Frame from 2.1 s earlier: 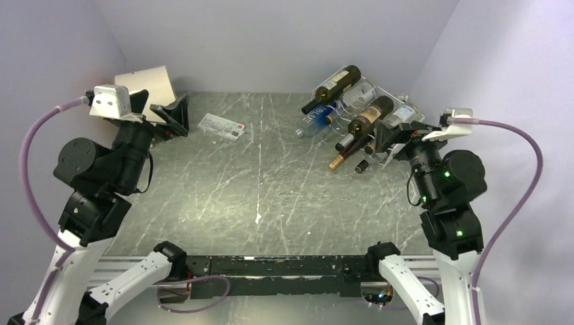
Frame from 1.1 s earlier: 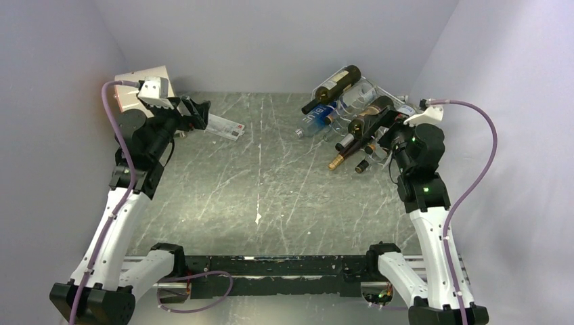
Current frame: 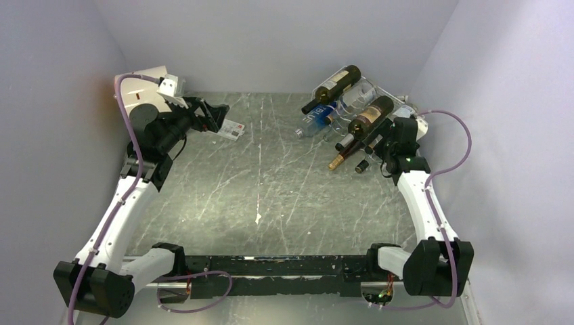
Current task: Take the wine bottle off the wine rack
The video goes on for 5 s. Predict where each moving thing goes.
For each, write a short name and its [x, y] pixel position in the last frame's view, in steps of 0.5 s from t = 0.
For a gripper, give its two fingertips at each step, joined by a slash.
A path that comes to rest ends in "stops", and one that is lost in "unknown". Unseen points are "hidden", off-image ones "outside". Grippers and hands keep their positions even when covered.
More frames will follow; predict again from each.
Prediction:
clear labelled glass bottle: [395, 125] [395, 125] [395, 125] [394, 125] [394, 125] [393, 122] [385, 116] [368, 117] [347, 141] [323, 153] [283, 151]
robot's left gripper: [205, 100]/[229, 107] [208, 101]/[231, 108] [209, 102]/[232, 109] [209, 102]/[232, 109] [210, 102]/[233, 109] [211, 103]/[234, 110] [212, 103]/[235, 110] [213, 104]/[236, 111] [221, 107]/[242, 114] [227, 111]/[246, 117] [210, 104]/[234, 109]
robot's right gripper: [369, 138]/[388, 154] [369, 138]/[379, 151] [369, 138]/[374, 148] [374, 140]/[376, 147] [378, 139]/[379, 146] [380, 136]/[381, 143] [380, 131]/[381, 138] [379, 119]/[379, 126] [373, 120]/[373, 127] [348, 121]/[351, 125] [292, 124]/[298, 124]

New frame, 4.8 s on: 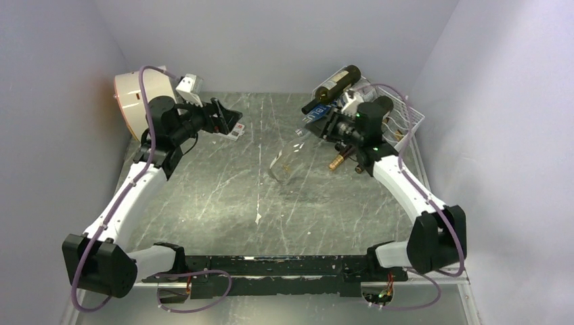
clear labelled glass bottle: [292, 154] [264, 146] [248, 143] stops
dark wine bottle with brown label: [367, 120] [367, 120] [367, 120] [367, 120] [367, 120] [367, 120] [367, 120] [367, 120] [369, 121] [375, 116] [370, 89]
robot's left gripper: [221, 108]/[242, 114] [187, 104]/[213, 103] [174, 105]/[201, 100] [173, 105]/[200, 100] [179, 105]/[205, 101] [184, 106]/[209, 103] [187, 106]/[212, 104] [191, 107]/[216, 106] stops
robot's right gripper: [307, 125]/[313, 127] [261, 123]/[269, 121] [235, 118]/[243, 114] [224, 111]/[244, 100] [277, 121]/[304, 111] [353, 124]/[375, 134] [341, 131]/[353, 144] [339, 133]/[343, 146] [339, 135]/[340, 140] [347, 132]/[347, 137] [348, 116]/[351, 121]

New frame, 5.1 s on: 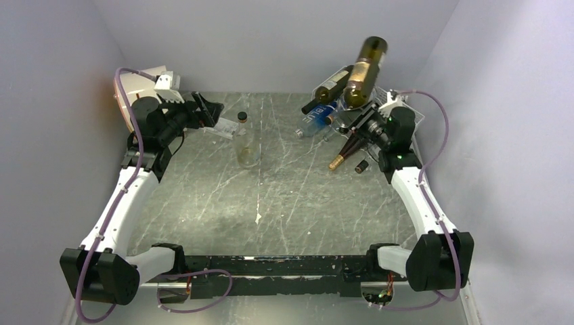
dark wine bottle with brown label: [363, 78] [314, 116] [301, 164] [302, 173] [300, 179] [277, 188] [235, 176] [202, 156] [212, 141] [219, 137] [220, 135]
robot's left gripper: [199, 104]/[222, 105] [258, 126]/[271, 152] [295, 169]/[298, 200] [311, 169]/[308, 196] [312, 173]/[309, 196] [288, 177]/[294, 201] [225, 162]/[248, 171] [178, 144]/[200, 137] [199, 130]/[220, 131] [207, 128]/[226, 129] [197, 118]/[221, 121]
robot's right gripper: [338, 113]/[342, 117] [312, 150]/[316, 153] [311, 193]/[315, 195] [316, 206]/[320, 207] [316, 206]/[322, 208] [320, 165]/[340, 165] [336, 152]/[360, 153] [342, 150]/[367, 152] [345, 152]/[371, 154] [342, 151]/[367, 154] [339, 152]/[363, 156]

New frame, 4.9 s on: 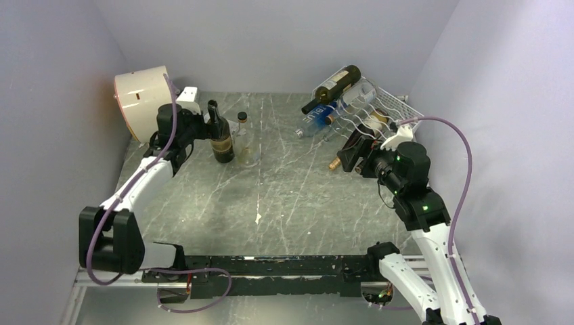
clear glass bottle: [353, 100] [353, 100] [353, 100] [353, 100] [353, 100] [354, 99] [358, 101] [356, 106] [364, 116] [358, 135] [319, 163]
robot's left gripper: [200, 121]/[224, 123] [179, 94]/[208, 104] [181, 107]/[210, 118] [178, 106]/[210, 118] [181, 106]/[211, 118] [186, 107]/[215, 122] [192, 108]/[220, 123] [197, 109]/[223, 124] [200, 110]/[226, 125] [210, 113]/[234, 130] [269, 150]/[276, 178]
robot's right gripper: [339, 152]/[364, 155] [334, 159]/[358, 163] [325, 140]/[346, 152] [338, 111]/[349, 130] [333, 108]/[337, 121] [331, 107]/[332, 115] [343, 111]/[344, 119] [346, 119]/[346, 126] [354, 124]/[353, 132] [349, 143]/[351, 151] [323, 170]/[328, 176]

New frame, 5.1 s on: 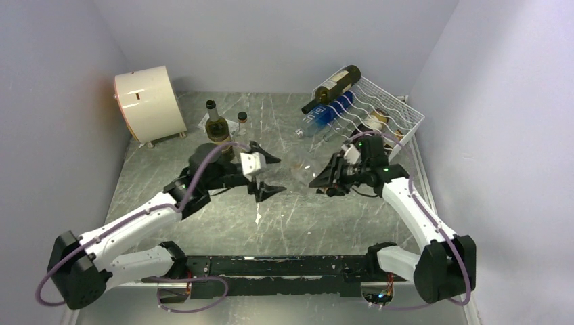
clear glass bottle: [308, 171] [294, 193] [292, 195] [292, 195] [285, 194] [266, 195] [232, 188] [194, 169] [191, 147] [195, 142] [195, 142]
robot's left gripper: [281, 162]/[286, 188] [298, 190]/[297, 218] [308, 190]/[307, 217] [308, 190]/[308, 213] [301, 186]/[303, 209] [278, 183]/[283, 192] [224, 172]/[235, 175] [174, 146]/[185, 144] [171, 123]/[180, 120] [179, 121]/[189, 119] [168, 110]/[192, 104]
robot's right gripper: [311, 185]/[317, 190] [304, 205]/[310, 207] [305, 207]/[311, 208] [306, 207]/[312, 208] [300, 195]/[310, 196] [316, 150]/[337, 152] [332, 155]/[356, 160] [330, 160]/[355, 165] [330, 163]/[354, 168] [327, 162]/[350, 167] [327, 161]/[351, 164]

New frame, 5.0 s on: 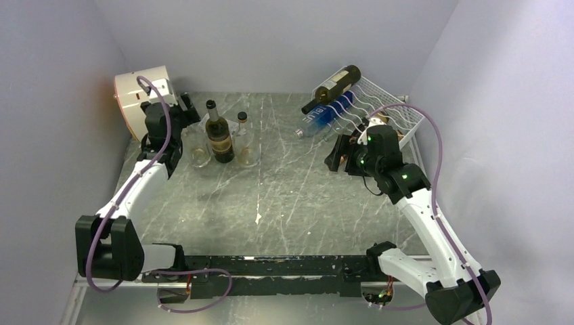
dark green wine bottle with white label: [334, 87] [334, 87] [334, 87] [334, 87] [335, 88] [335, 88] [338, 89] [326, 130] [314, 169] [310, 189] [306, 199]
robot's left gripper: [167, 110]/[191, 104] [151, 97]/[180, 91] [189, 94]/[214, 100] [203, 97]/[225, 105] [208, 97]/[228, 106] [210, 99]/[230, 107] [214, 100]/[233, 108] [228, 104]/[244, 114] [292, 151]/[299, 176] [323, 172]/[323, 199] [323, 192]/[320, 216]
robot's right gripper: [327, 160]/[351, 163] [329, 154]/[353, 161] [309, 112]/[328, 124] [306, 104]/[319, 119] [305, 102]/[310, 112] [309, 103]/[310, 109] [335, 104]/[336, 110] [337, 135]/[339, 141] [329, 182]/[334, 186] [329, 197]/[333, 199] [327, 203]/[332, 205]

